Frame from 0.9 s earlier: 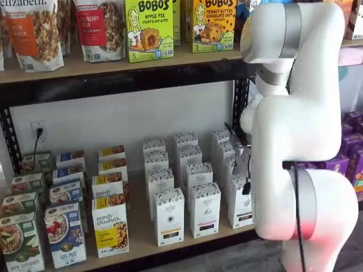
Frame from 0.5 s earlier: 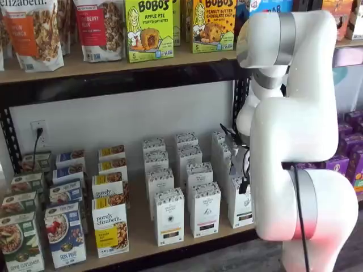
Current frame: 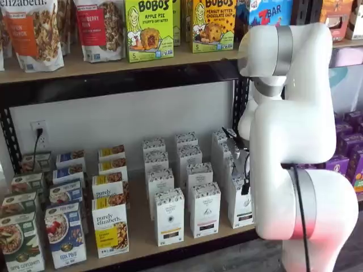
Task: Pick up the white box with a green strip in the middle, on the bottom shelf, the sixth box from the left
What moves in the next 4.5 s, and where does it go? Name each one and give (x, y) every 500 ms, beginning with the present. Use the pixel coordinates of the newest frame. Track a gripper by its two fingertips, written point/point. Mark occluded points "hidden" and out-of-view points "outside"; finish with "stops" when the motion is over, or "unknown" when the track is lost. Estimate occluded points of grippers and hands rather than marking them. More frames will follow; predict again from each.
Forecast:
white box with green strip: (243, 202) (243, 202) (243, 202) (243, 202) (243, 202) (243, 202) (243, 205) (242, 209) (242, 212) (242, 212)
gripper: (243, 192)/(235, 176) (243, 194)/(235, 177) (244, 195)/(235, 180) (244, 198)/(236, 183) (244, 197)/(236, 184) (244, 195)/(238, 185) (244, 197)/(238, 187) (244, 200)/(238, 189) (245, 204)/(239, 191) (247, 200)/(239, 187)

